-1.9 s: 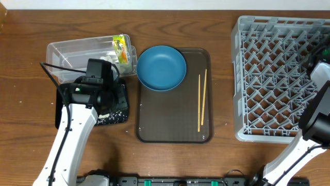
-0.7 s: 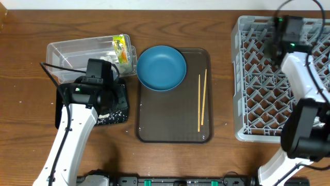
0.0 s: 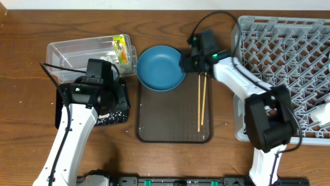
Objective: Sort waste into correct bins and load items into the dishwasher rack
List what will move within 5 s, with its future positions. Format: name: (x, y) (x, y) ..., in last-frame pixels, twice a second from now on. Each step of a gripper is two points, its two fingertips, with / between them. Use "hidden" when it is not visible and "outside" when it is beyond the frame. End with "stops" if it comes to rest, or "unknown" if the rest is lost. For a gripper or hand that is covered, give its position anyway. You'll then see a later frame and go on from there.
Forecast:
blue bowl: (161, 68) (177, 61) (192, 54) (282, 25) hidden hidden (307, 28) hidden hidden (279, 57) (279, 57)
robot's right gripper: (180, 65)/(191, 64) (187, 69)/(187, 69) (219, 48)/(219, 48) (323, 10)/(323, 10) outside outside (321, 49)/(329, 47) (295, 63)/(313, 60) (279, 44)/(303, 42) (228, 59)/(246, 55) (197, 86)/(208, 84)

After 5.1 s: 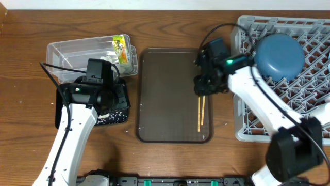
wooden chopstick: (199, 103) (199, 103) (207, 91) (215, 79) (232, 75) (248, 83) (246, 88) stops
wooden chopstick: (204, 97) (204, 97) (205, 97) (206, 97) (207, 97) (207, 97) (207, 97) (207, 97) (206, 97) (225, 85) (253, 72)
robot's right gripper: (195, 92)/(205, 90) (191, 105)/(200, 104) (195, 104)/(198, 104) (198, 99)/(198, 99) (245, 74)/(245, 74) (244, 79)/(254, 79) (222, 67)/(232, 66) (202, 94)/(210, 93) (205, 98)/(205, 98) (220, 76)/(220, 76) (259, 71)/(259, 71)

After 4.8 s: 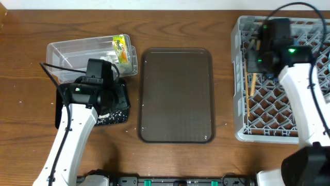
wooden chopstick: (255, 68) (250, 79) (246, 87) stops
robot's left gripper: (114, 104)/(128, 100) (114, 104)/(128, 100) (113, 92)/(134, 89) (109, 108)/(132, 106) (97, 112)/(124, 112) stops
robot's right gripper: (257, 64)/(257, 64) (249, 75)/(254, 76) (253, 61)/(277, 65) (256, 76)/(283, 81) (257, 99)/(287, 103) (249, 129)/(277, 134) (248, 131)/(276, 136) (247, 115)/(276, 115) (239, 107)/(268, 104) stops

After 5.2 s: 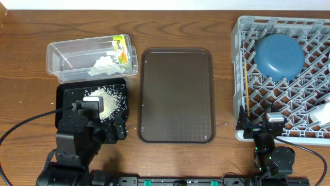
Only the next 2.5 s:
robot's left gripper: (96, 113)/(124, 112) (95, 111)/(122, 111) (99, 105)/(125, 107) stops

